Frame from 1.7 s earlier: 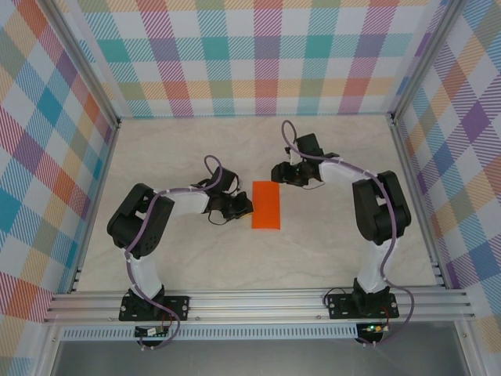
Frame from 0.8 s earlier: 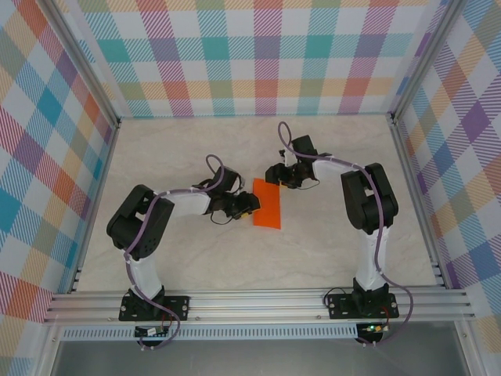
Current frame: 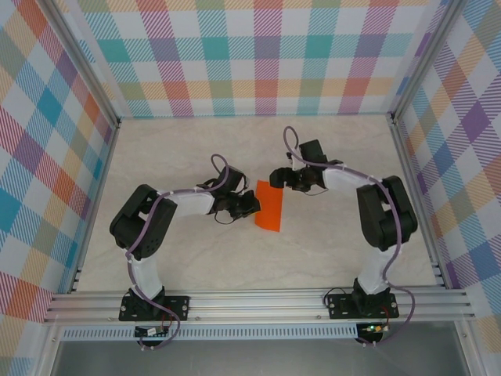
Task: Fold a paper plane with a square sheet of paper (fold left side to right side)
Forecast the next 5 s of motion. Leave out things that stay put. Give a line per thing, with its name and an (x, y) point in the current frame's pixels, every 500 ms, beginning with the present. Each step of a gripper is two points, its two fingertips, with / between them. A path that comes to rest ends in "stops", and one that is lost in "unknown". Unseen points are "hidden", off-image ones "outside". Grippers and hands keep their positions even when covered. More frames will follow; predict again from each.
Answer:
robot's left gripper: (260, 211)/(260, 210) (262, 211)/(262, 211) (263, 212)/(263, 212) (263, 212)/(263, 212) (262, 212)/(263, 212) (245, 204)/(259, 198) (265, 184)/(270, 182) (275, 194)/(280, 193) (274, 197)/(278, 196) stops
robot's right gripper: (271, 183)/(287, 185) (272, 232)/(290, 221) (261, 242)/(273, 224) (255, 230)/(262, 218) (257, 222)/(258, 221) (259, 223)/(259, 223) (261, 224)/(261, 224) (261, 224)/(261, 224) (263, 224)/(263, 224) (266, 221)/(266, 221) (271, 217)/(271, 217)

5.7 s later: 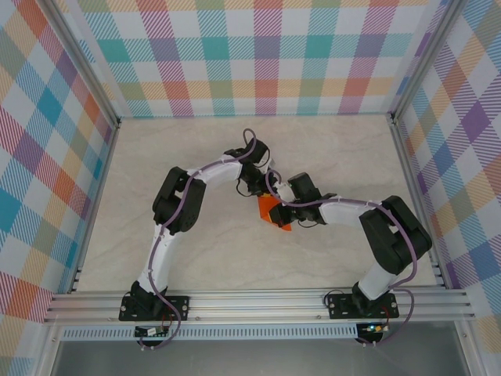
robot's right gripper: (270, 216)/(270, 216) (270, 216)/(270, 216) (269, 217)/(269, 217) (275, 211)/(275, 211) (278, 210)/(278, 210) stops

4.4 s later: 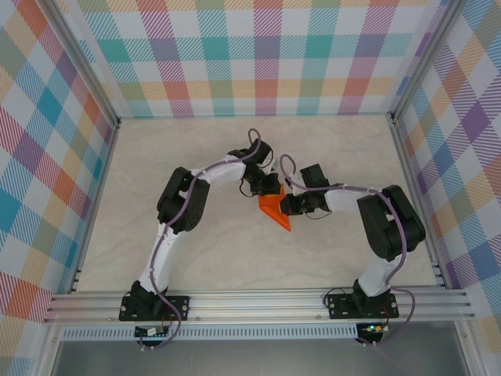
robot's left gripper: (277, 195)/(279, 195) (277, 196)/(279, 195) (277, 196)/(279, 195) (277, 196)/(279, 195) (277, 195)/(279, 195) (272, 187)/(278, 186) (261, 199)/(262, 199) (277, 207)/(278, 207) (273, 212)/(273, 212) stops

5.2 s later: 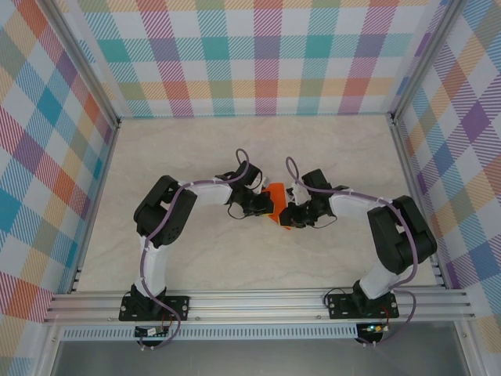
robot's left gripper: (272, 213)/(273, 213) (272, 213)/(273, 213) (272, 213)/(272, 213) (272, 213)/(272, 213) (272, 213)/(272, 213) (272, 213)/(272, 213) (271, 212)/(272, 212) (276, 212)/(276, 212) (279, 221)/(279, 221) stops
robot's right gripper: (279, 223)/(281, 224) (278, 224)/(281, 224) (280, 225)/(283, 226) (281, 228)/(283, 229) (287, 234)/(289, 234) (283, 227)/(283, 228) stops

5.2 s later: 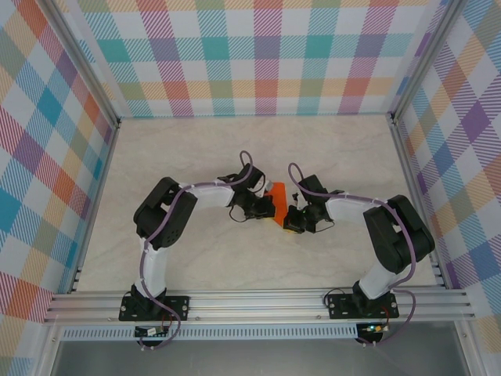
robot's left gripper: (273, 216)/(273, 216) (259, 206)/(259, 206) (250, 201)/(251, 201) (240, 197)/(247, 194) (252, 202)/(262, 197) (261, 204)/(270, 200) (266, 202)/(273, 199) (269, 195)/(276, 191) (269, 195)/(276, 190) (260, 192)/(271, 186) (243, 180)/(255, 172)
robot's right gripper: (285, 229)/(285, 230) (284, 229)/(284, 229) (282, 230)/(282, 230) (281, 230)/(281, 230) (284, 213)/(295, 215) (284, 216)/(296, 218) (283, 210)/(298, 209) (270, 227)/(284, 221) (275, 223)/(283, 219) stops

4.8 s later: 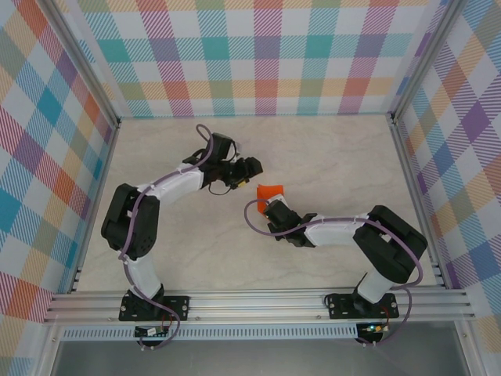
robot's left gripper: (248, 180)/(261, 172) (237, 203)/(249, 195) (257, 209)/(264, 205) (267, 206)/(274, 203) stops
robot's right gripper: (278, 223)/(282, 221) (277, 223)/(280, 222) (278, 225)/(281, 224) (278, 225)/(281, 224) (276, 225)/(282, 224) (280, 227)/(287, 225) (282, 231)/(286, 230) (282, 233)/(285, 232) (279, 220)/(288, 219) (279, 209)/(284, 211) (276, 209)/(280, 211)

